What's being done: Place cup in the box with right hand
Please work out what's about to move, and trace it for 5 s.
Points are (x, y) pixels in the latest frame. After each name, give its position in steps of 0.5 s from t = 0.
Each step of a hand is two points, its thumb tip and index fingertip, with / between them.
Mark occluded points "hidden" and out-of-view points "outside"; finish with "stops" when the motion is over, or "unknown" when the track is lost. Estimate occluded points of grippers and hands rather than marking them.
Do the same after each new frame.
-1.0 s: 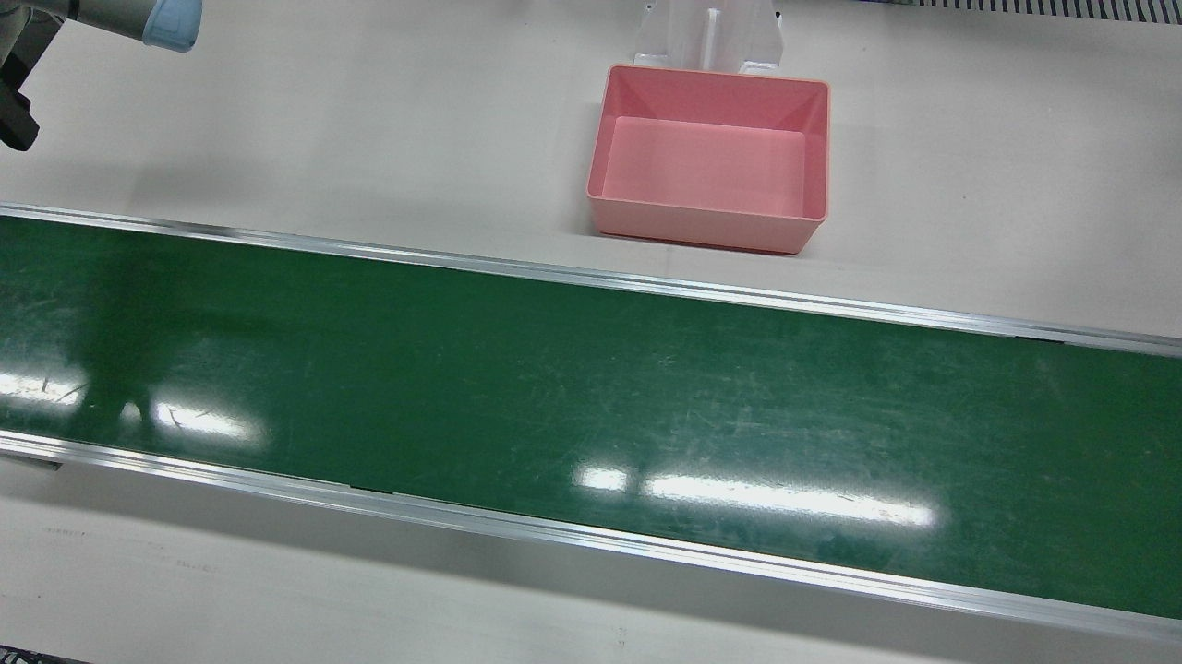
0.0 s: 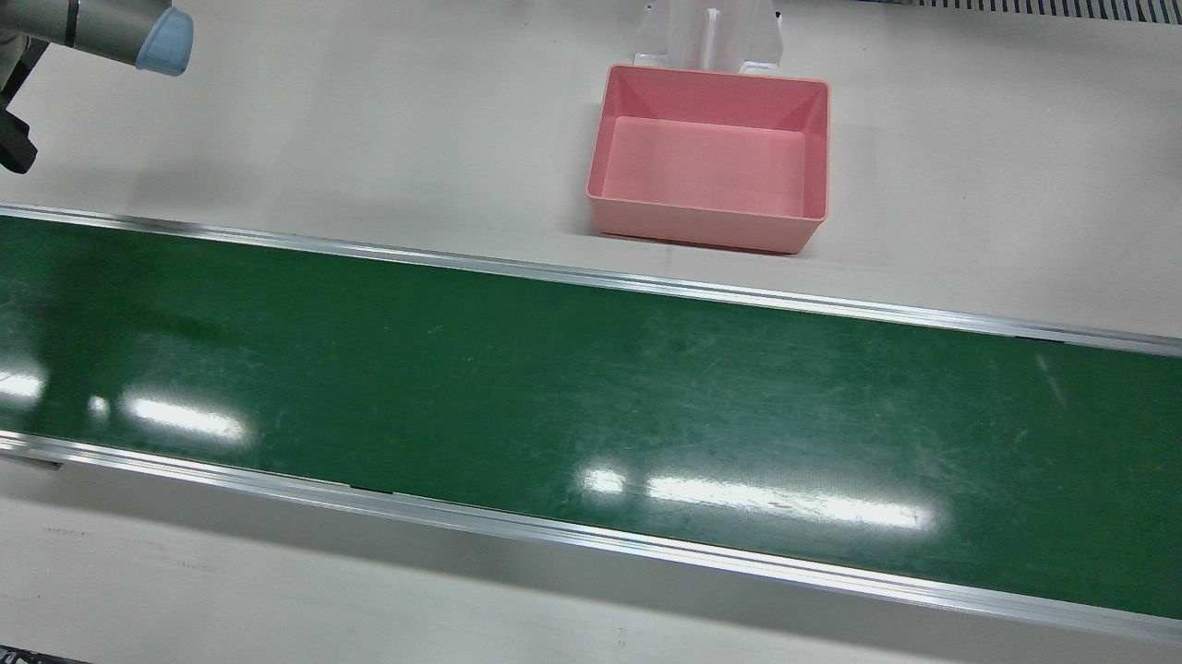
light blue plastic cup: hidden hidden hidden hidden (890, 412) (706, 386) (556, 366) (428, 350) (299, 333) (180, 318) (103, 305)
white five-fingered robot hand: outside outside outside outside outside outside outside outside (52, 216)/(0, 317) (73, 223)/(0, 325) (77, 240)/(5, 329)

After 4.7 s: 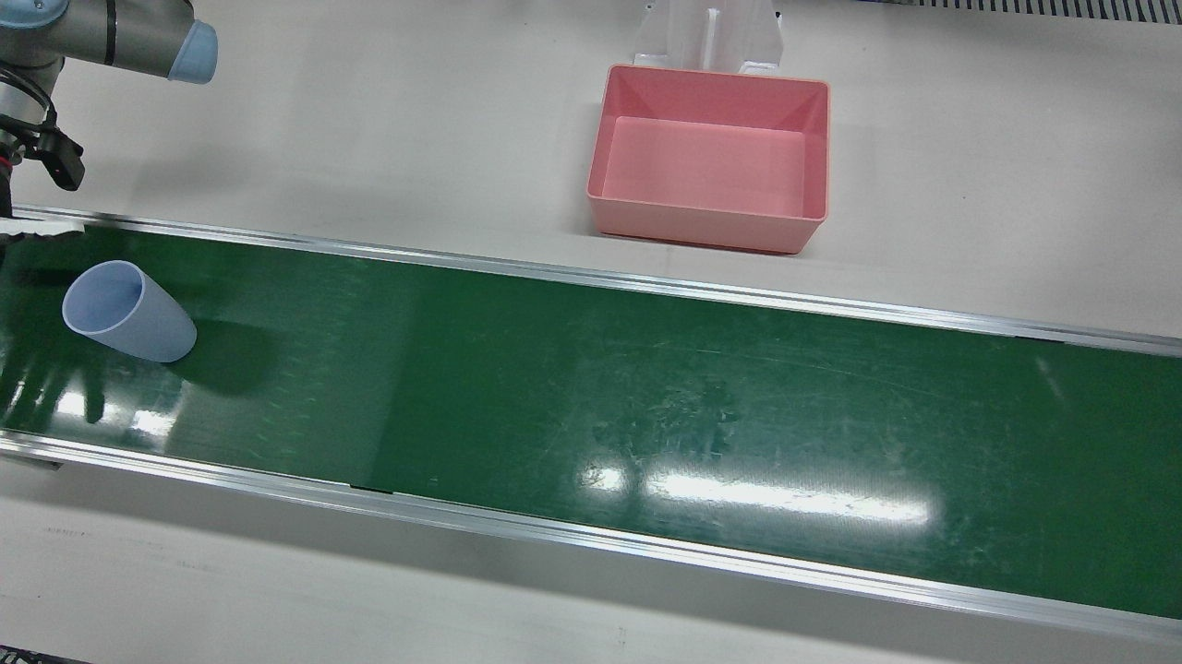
light blue plastic cup: (129, 312) (83, 301) (36, 290) (3, 261) (57, 178) (337, 68) (560, 35) (632, 49) (643, 81) (654, 105) (666, 121)
white five-fingered robot hand: (83, 227)/(0, 328) (72, 250)/(8, 330) (61, 273)/(16, 332) (50, 267)/(26, 312) (104, 181)/(96, 226) (408, 67)/(395, 97) (608, 19)/(624, 36) (680, 8)/(703, 23) (701, 13)/(723, 28) (638, 40)/(655, 42) (477, 93)/(488, 64)

